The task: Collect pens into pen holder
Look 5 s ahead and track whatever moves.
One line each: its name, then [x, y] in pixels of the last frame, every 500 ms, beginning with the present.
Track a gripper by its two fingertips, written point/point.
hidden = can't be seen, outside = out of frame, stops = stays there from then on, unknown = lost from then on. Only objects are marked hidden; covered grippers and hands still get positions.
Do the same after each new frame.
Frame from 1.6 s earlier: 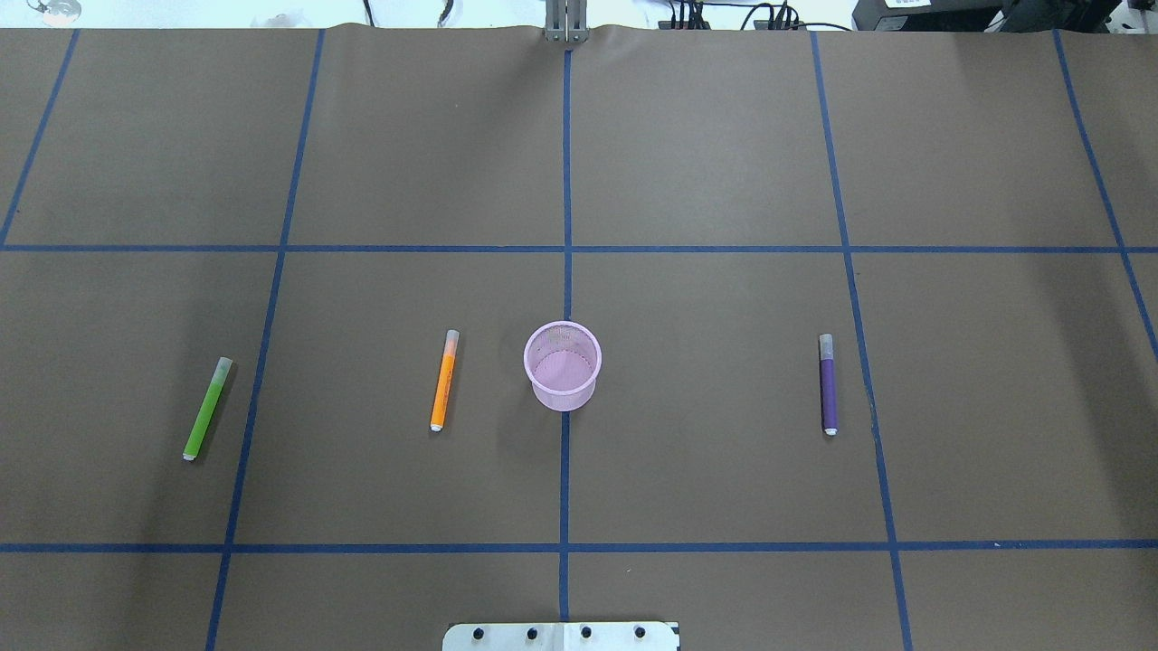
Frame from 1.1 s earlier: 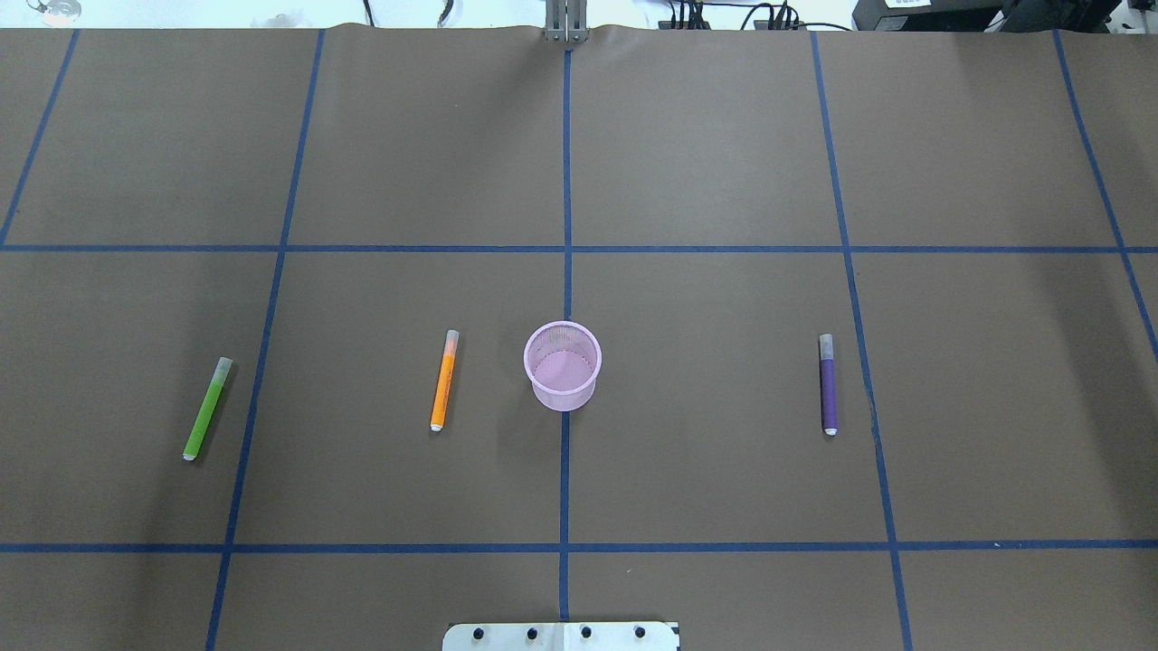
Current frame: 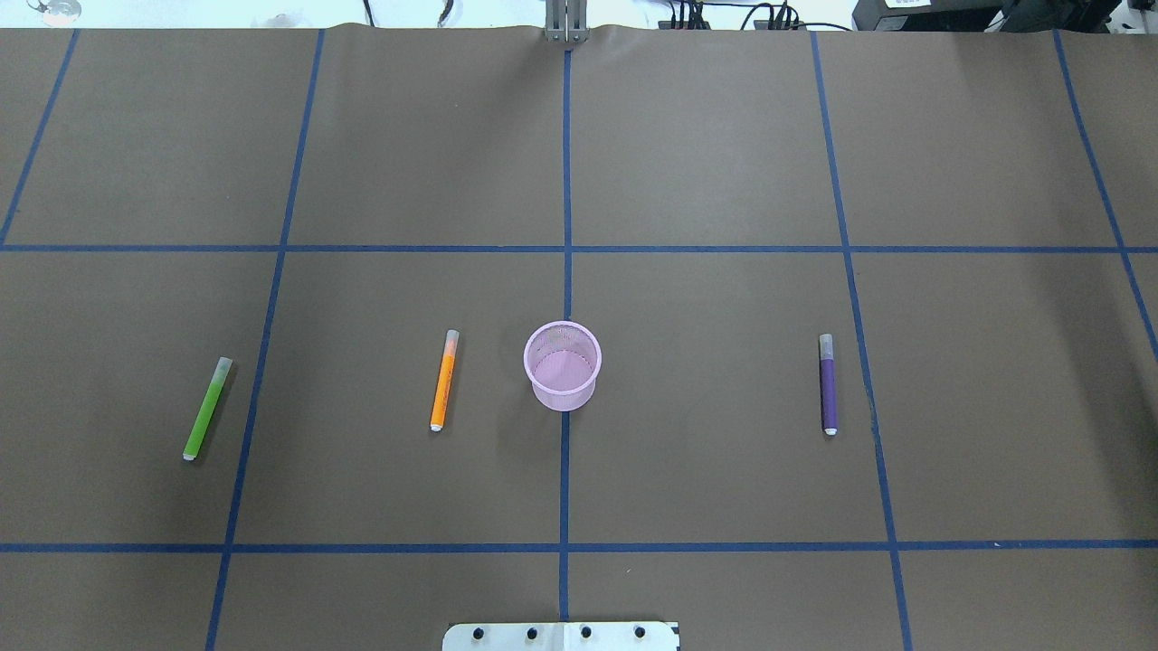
robot's right gripper: outside outside outside outside outside outside outside outside outside outside [1131, 285]/[1142, 281]

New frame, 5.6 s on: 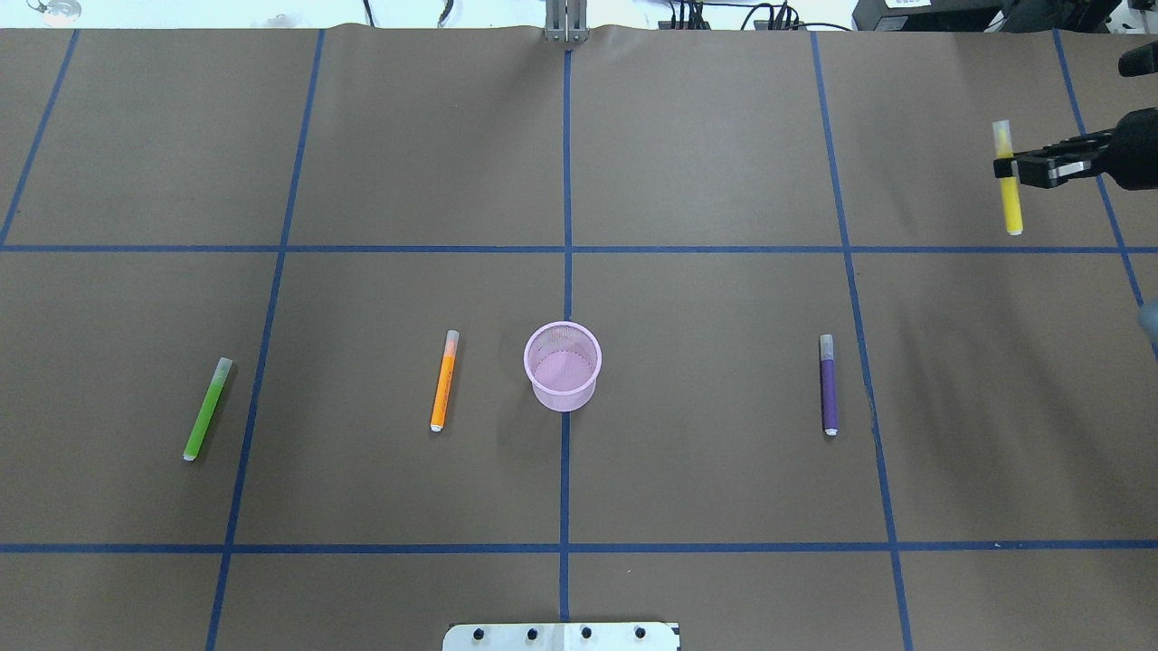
yellow pen: [1008, 177] [853, 196] [703, 215] [595, 239] [564, 299] [551, 351] stops
robot's left gripper: outside outside [23, 163]/[47, 211] [66, 201]/[90, 242] [76, 212]/[101, 250] [81, 215]/[106, 254] [98, 230]/[128, 265] [159, 279]/[210, 302] [158, 326]/[213, 347] [184, 359]/[237, 376] [193, 373]/[227, 384]
robot's right gripper: [1000, 173]/[1009, 169] [843, 165]/[853, 161] [698, 201]/[710, 196] [591, 224]/[605, 219] [553, 295]/[567, 290] [530, 333]/[572, 317] [517, 327]/[591, 302] [578, 254]/[646, 242] [731, 171]/[798, 171] [871, 152]/[936, 145] [893, 153]/[958, 145]

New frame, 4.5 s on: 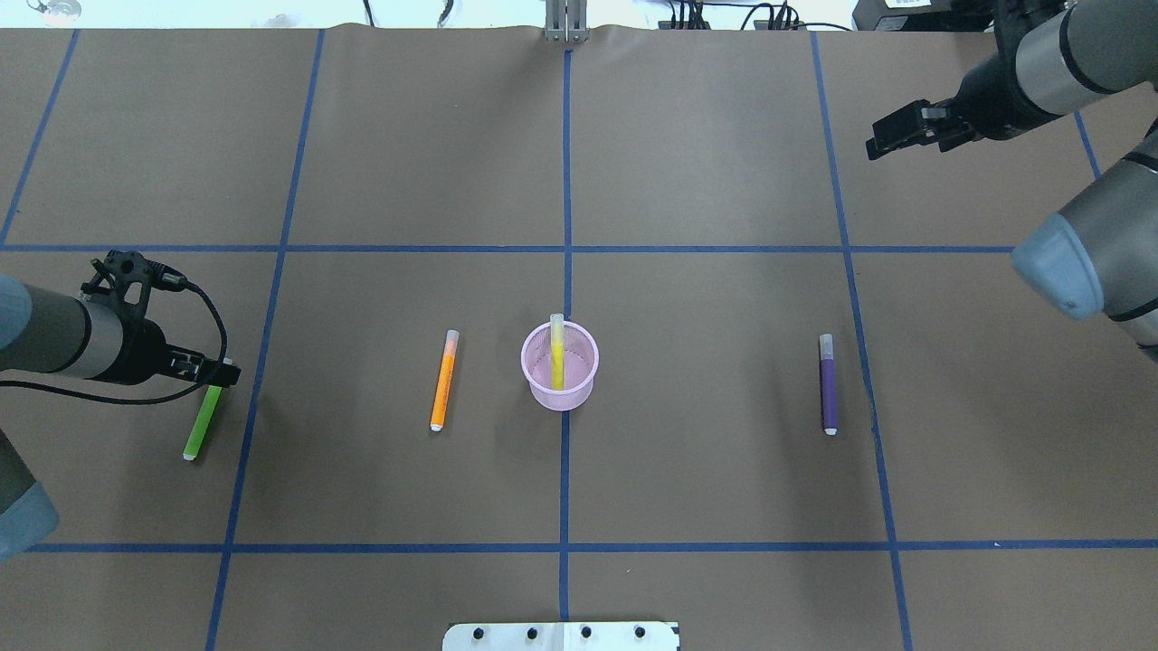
green pen: [208, 409] [208, 409] [198, 409] [205, 402] [273, 365] [394, 319] [501, 316] [571, 308] [567, 330] [561, 351] [561, 351]
robot's left gripper: [184, 359]/[237, 376] [193, 373]/[227, 384] [204, 377]/[219, 383] [212, 379]/[222, 382] [268, 343]/[278, 348] [416, 281]/[426, 287] [552, 287]/[562, 295] [586, 268]/[597, 275] [583, 272]/[593, 279] [569, 270]/[601, 294] [563, 262]/[616, 300]
robot's right gripper: [871, 152]/[936, 145] [893, 153]/[958, 145] [897, 154]/[961, 147] stops

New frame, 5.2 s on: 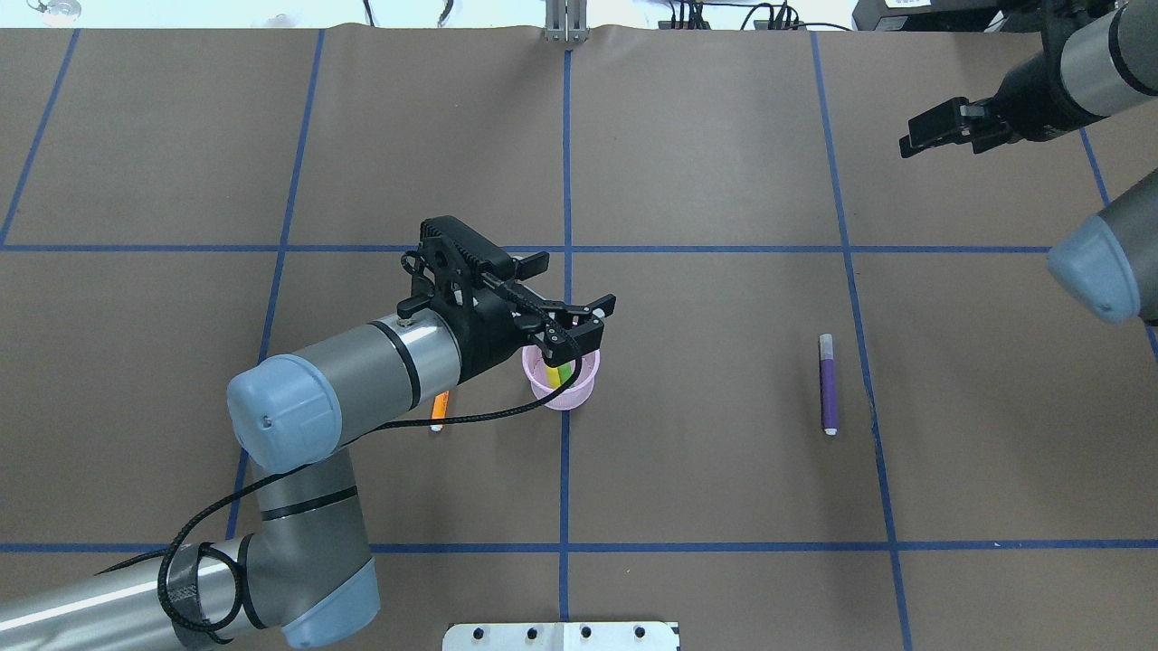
purple pen: [829, 383] [829, 383] [829, 383] [829, 383] [829, 383] [829, 383] [829, 383] [829, 380] [815, 353] [762, 266] [690, 245]
robot's left gripper: [553, 260]/[613, 301] [502, 255]/[566, 294] [403, 231]/[472, 261] [394, 226]/[465, 255] [398, 224]/[469, 253] [400, 224]/[472, 253] [401, 224]/[473, 253] [401, 225]/[473, 253] [403, 228]/[474, 257] [419, 263]/[487, 295] [402, 269]/[465, 307]
robot's right gripper: [904, 150]/[970, 147] [869, 184]/[937, 190] [815, 281]/[883, 289] [803, 343]/[870, 346] [799, 366]/[856, 367] [805, 374]/[847, 376] [812, 376]/[845, 378] [822, 379]/[834, 379] [807, 351]/[820, 352] [760, 245]/[774, 245] [682, 226]/[696, 226]

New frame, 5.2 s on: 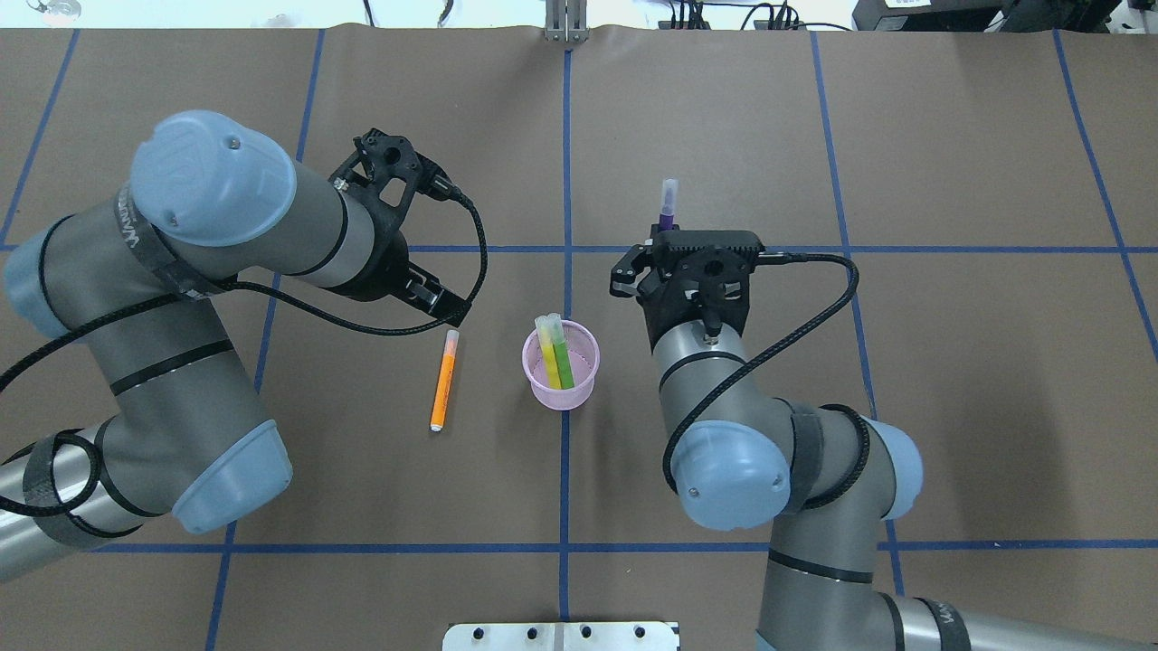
purple pen: [664, 237] [603, 253] [580, 278] [574, 335] hidden [570, 349] stops
robot's left gripper: [396, 269]/[457, 310] [393, 270]/[453, 311] [393, 270]/[453, 311] [393, 270]/[453, 311] [390, 277]/[451, 313] [381, 296]/[448, 316] [394, 340]/[462, 351] [406, 361]/[465, 371] [424, 374]/[461, 381] [427, 377]/[457, 383] [436, 383]/[455, 387]
robot's right gripper: [647, 231]/[662, 231] [585, 247]/[600, 247] [567, 285]/[581, 285] [554, 307]/[593, 304] [539, 284]/[617, 280] [625, 216]/[698, 220] [761, 157]/[834, 160] [836, 152]/[908, 149] [882, 153]/[953, 147] stops

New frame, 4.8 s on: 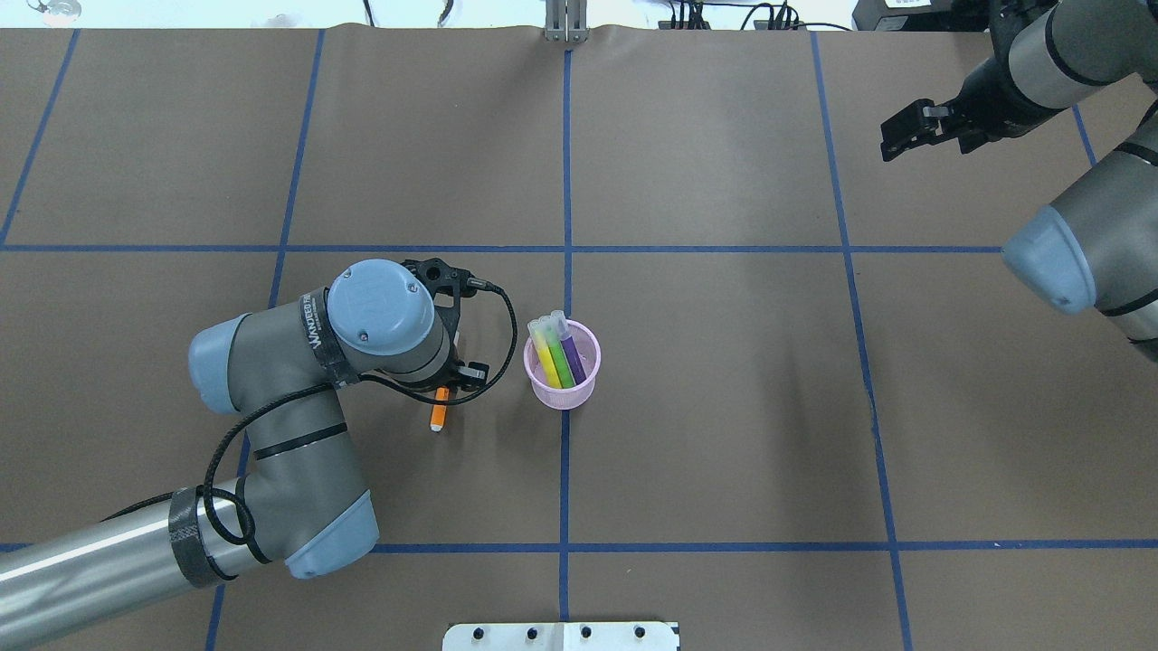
orange pen: [445, 380] [445, 381] [489, 327] [533, 280] [555, 279] [565, 290] [571, 298] [577, 305] [575, 313] [584, 354] [584, 354]
robot's left gripper: [431, 380]/[457, 385] [439, 386]/[451, 388] [473, 333]/[486, 336] [534, 280]/[546, 284] [558, 281]/[568, 285] [567, 298]/[578, 302] [577, 306]/[587, 312] [581, 305]/[590, 314] [574, 305]/[585, 318] [554, 288]/[597, 339] [513, 268]/[558, 316]
robot's right gripper: [887, 154]/[958, 147] [888, 155]/[959, 148] [889, 153]/[960, 146] [890, 152]/[961, 145] [889, 152]/[960, 145] [889, 152]/[960, 145] [889, 152]/[960, 145] [889, 151]/[961, 144] [890, 149]/[962, 142] [894, 144]/[966, 138] [957, 125]/[1027, 118]

